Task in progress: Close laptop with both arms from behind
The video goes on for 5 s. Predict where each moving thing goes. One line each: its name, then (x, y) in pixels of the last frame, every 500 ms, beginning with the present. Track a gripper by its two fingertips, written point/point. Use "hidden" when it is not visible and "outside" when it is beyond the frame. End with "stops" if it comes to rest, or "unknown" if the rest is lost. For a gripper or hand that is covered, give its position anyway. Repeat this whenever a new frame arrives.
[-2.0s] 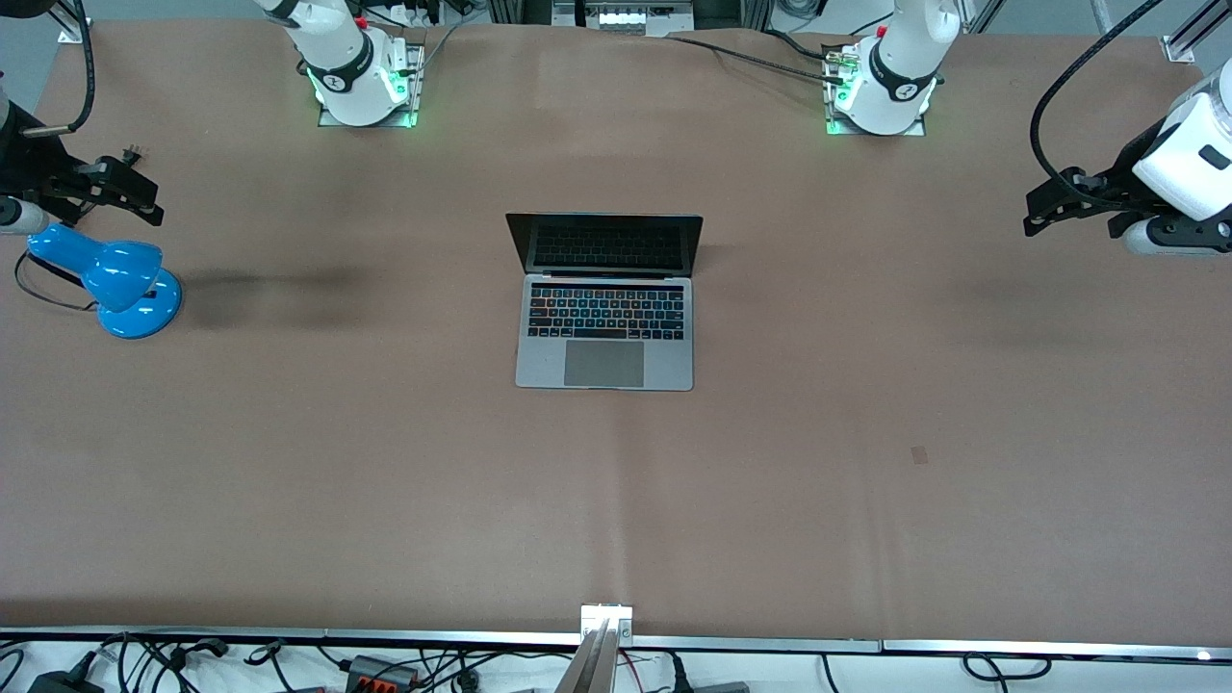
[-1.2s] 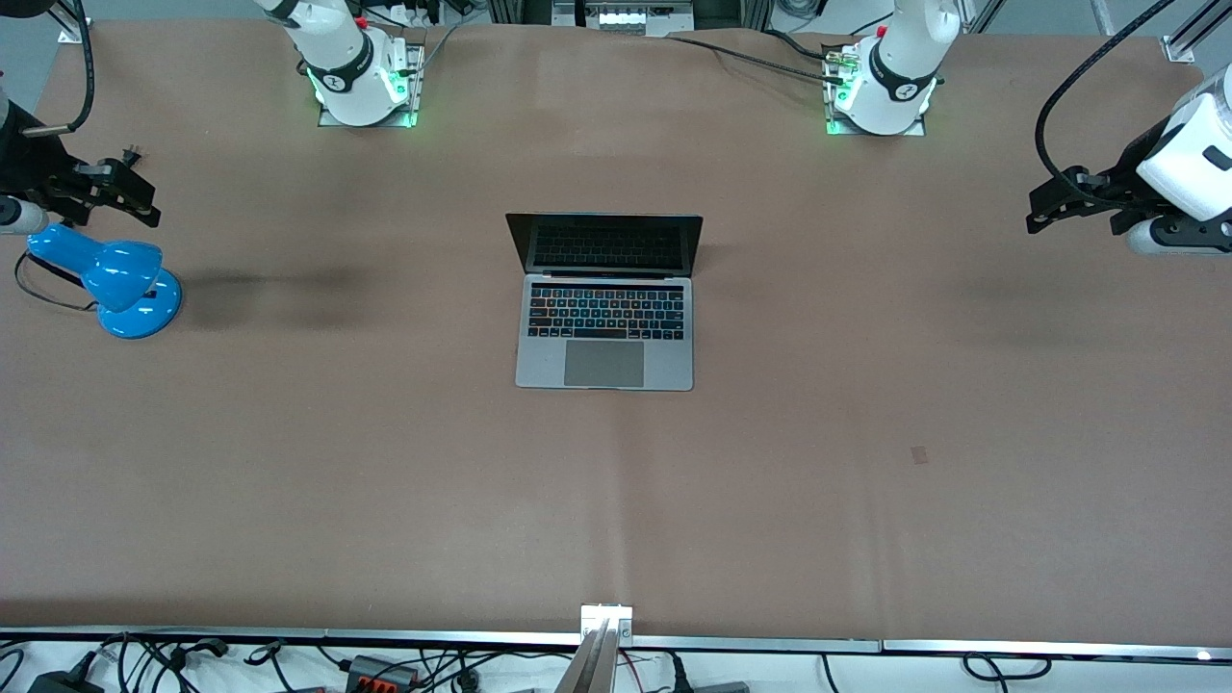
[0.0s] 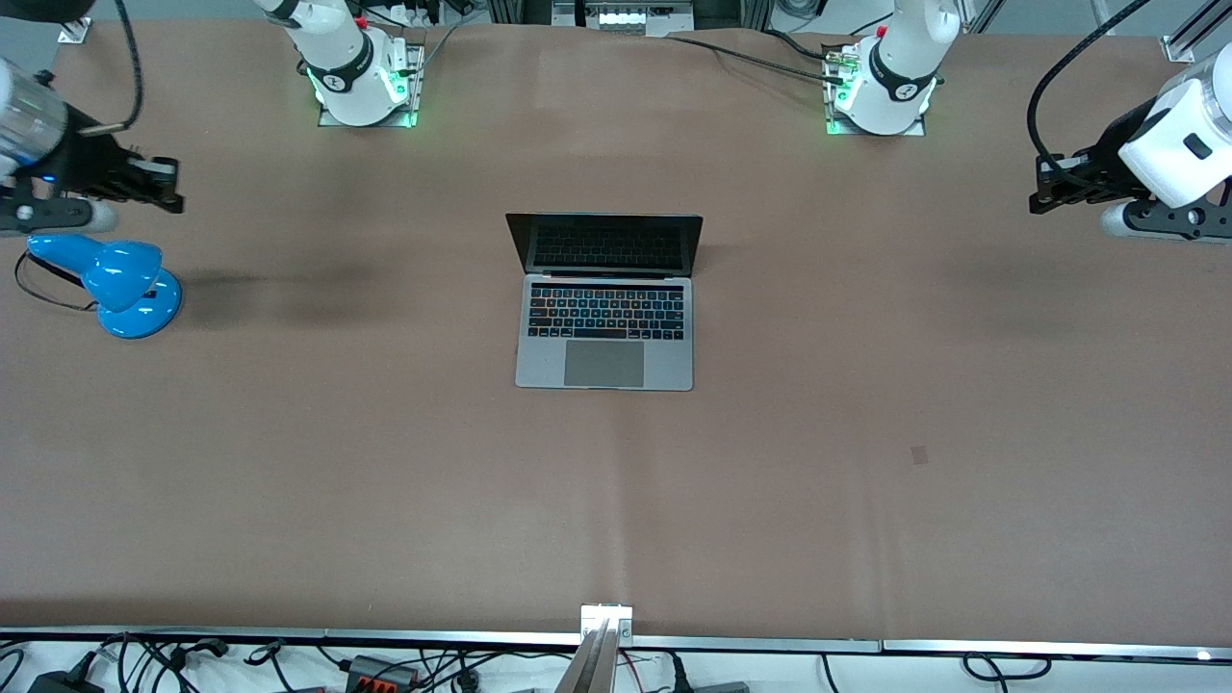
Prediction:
silver laptop: (604, 302) (604, 302) (604, 302) (604, 302) (604, 302) (604, 305) (604, 311) (604, 321) stops
robot's left gripper: (1032, 207)/(1033, 207) (956, 176)/(957, 176) (802, 176)/(803, 176) (757, 176)/(757, 176) (714, 185)/(714, 185) (685, 200)/(686, 200) (674, 211)/(675, 211) (681, 224)/(682, 224) (682, 256)/(683, 256) (672, 282)/(672, 282) (672, 309)/(673, 310)
robot's right gripper: (179, 206)/(180, 206) (286, 209)/(287, 208) (387, 199)/(388, 198) (469, 186)/(469, 186) (518, 187)/(518, 186) (526, 211)/(526, 211) (532, 230)/(532, 230) (537, 250)/(537, 250) (534, 277)/(534, 277) (525, 305)/(525, 305) (526, 331)/(527, 331)

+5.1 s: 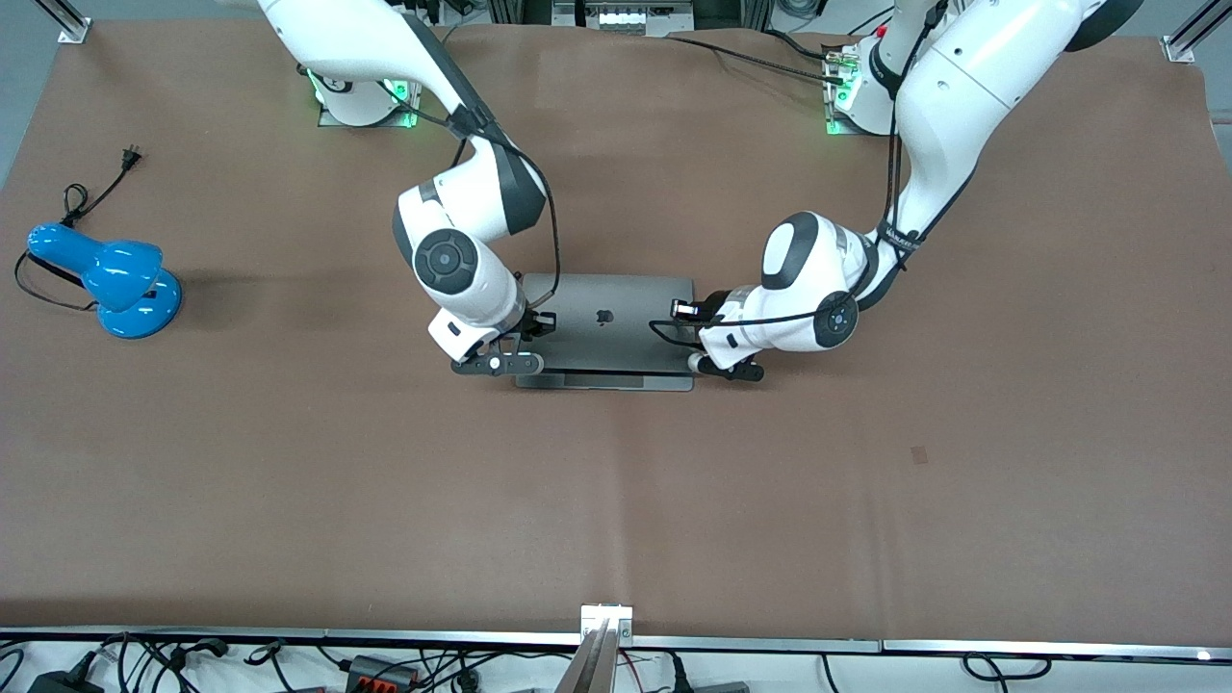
robot's left gripper: (672, 313)/(672, 313) (669, 330)/(670, 330) (669, 331)/(669, 331) (684, 346)/(685, 346) (775, 321)/(775, 321) (923, 258)/(926, 259) (1010, 223)/(1034, 224) (995, 237)/(1068, 230) stops
robot's right gripper: (527, 336)/(527, 336) (531, 345)/(531, 345) (533, 349)/(534, 349) (535, 355)/(536, 355) (458, 369)/(458, 369) (337, 359)/(364, 358) (181, 330)/(256, 335) (94, 336)/(167, 342) (69, 320)/(146, 325) (77, 270)/(155, 272) (94, 230)/(170, 232)

